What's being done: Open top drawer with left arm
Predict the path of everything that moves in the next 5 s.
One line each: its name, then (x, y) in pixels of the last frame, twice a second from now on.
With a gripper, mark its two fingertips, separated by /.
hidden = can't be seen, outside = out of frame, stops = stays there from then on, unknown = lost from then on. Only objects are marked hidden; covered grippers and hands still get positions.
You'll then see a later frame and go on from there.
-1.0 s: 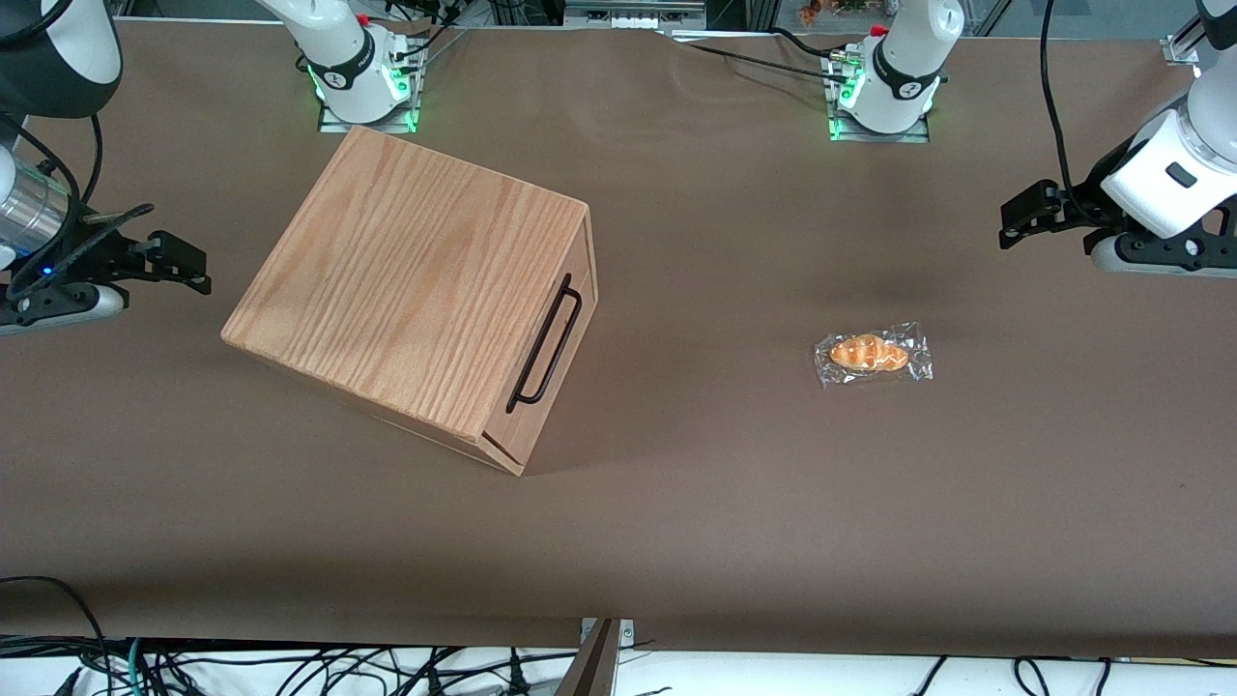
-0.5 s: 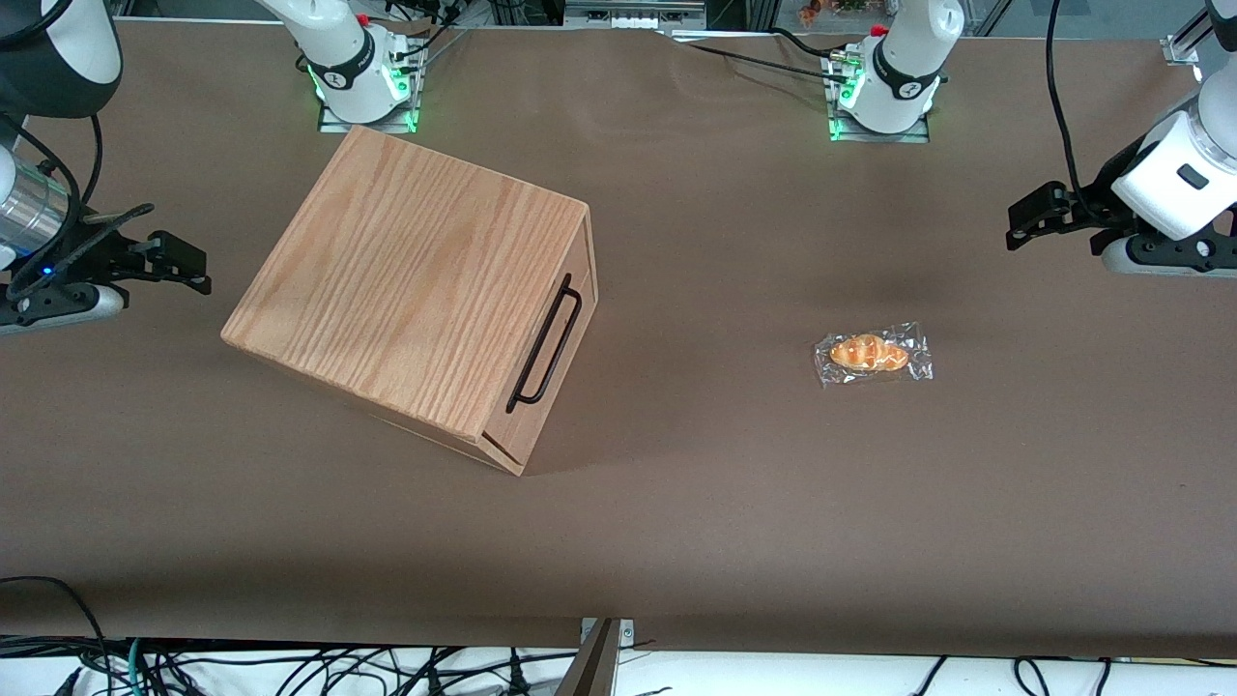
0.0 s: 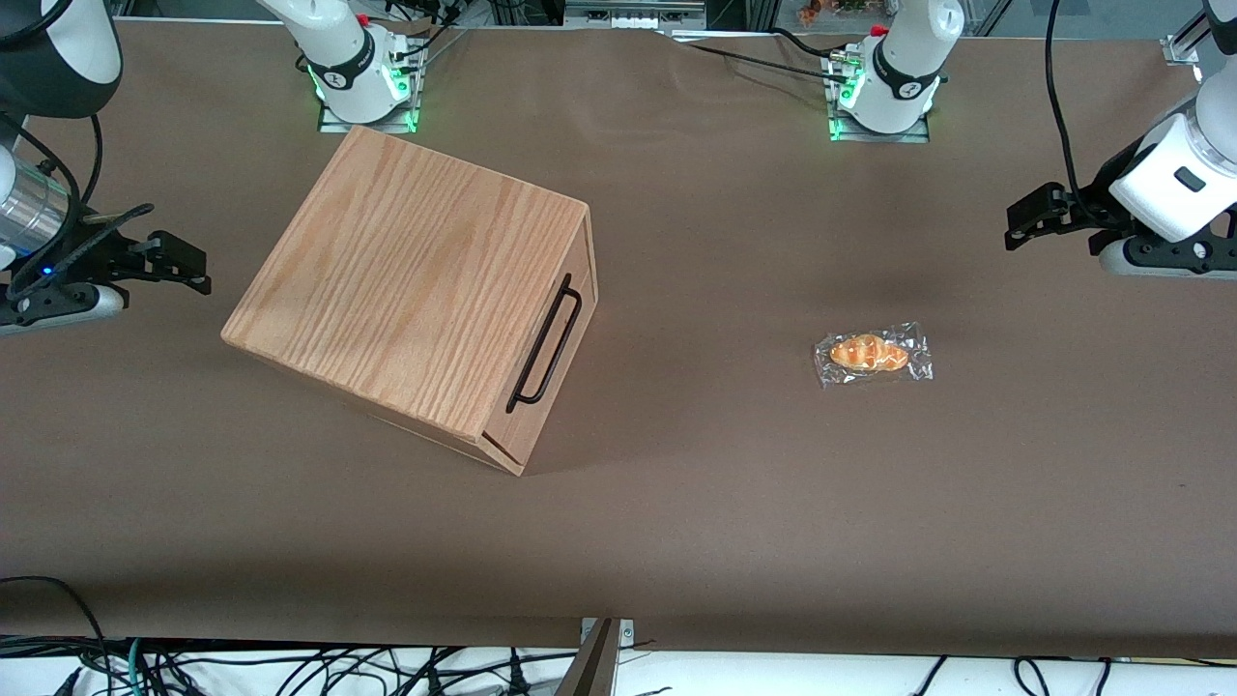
wooden top drawer with black handle: (452, 305) (452, 305) (452, 305) (452, 305) (452, 305) (452, 305) (452, 305) (452, 305) (452, 305) (461, 309) (489, 321)
gripper: (1010, 242)/(1088, 245) (1009, 242)/(1087, 245) (1008, 241)/(1086, 245) (936, 226)/(1010, 237) (807, 261)/(873, 285) (656, 299)/(715, 327) (566, 319)/(622, 350) (560, 341)/(615, 369) (549, 337)/(602, 366) (558, 345)/(610, 374) (592, 361)/(645, 388)

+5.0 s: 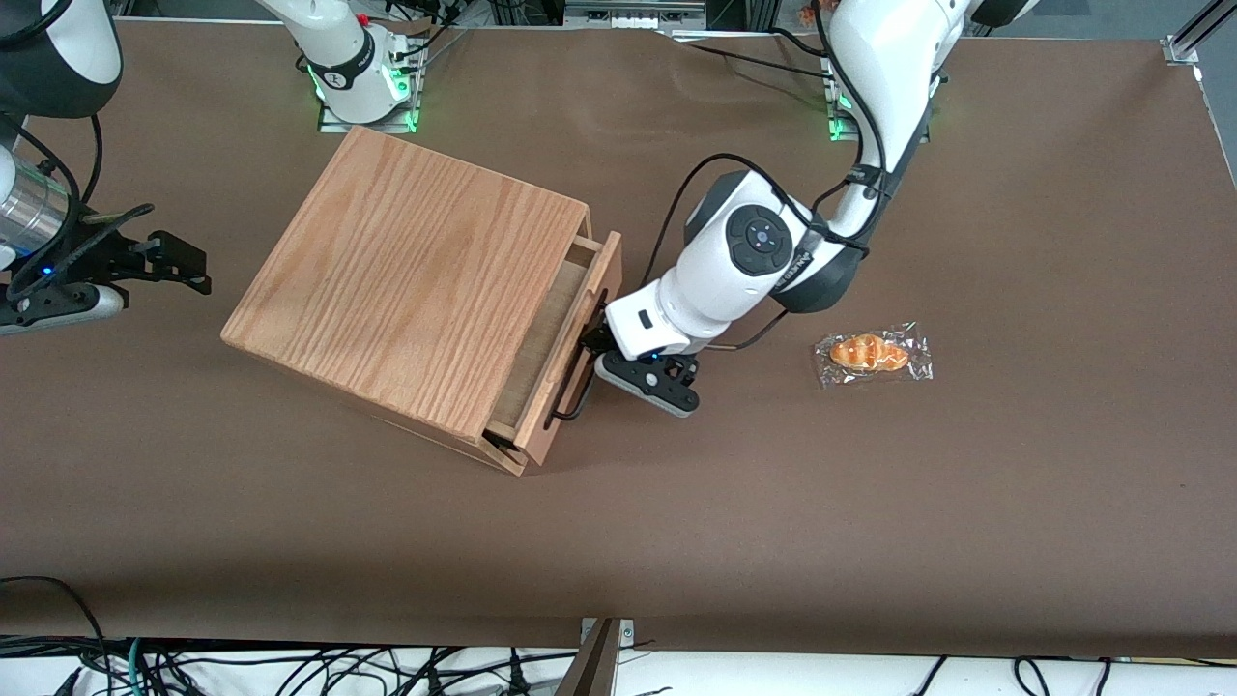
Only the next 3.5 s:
wooden top drawer with black handle: (489, 321) (537, 339) (565, 350) (576, 354) stops
gripper: (592, 361)/(645, 388) (650, 383)/(704, 410) (668, 389)/(722, 417) (677, 391)/(730, 420) (673, 371)/(726, 401) (766, 344)/(820, 372) (917, 275)/(989, 300) (992, 268)/(1072, 287)

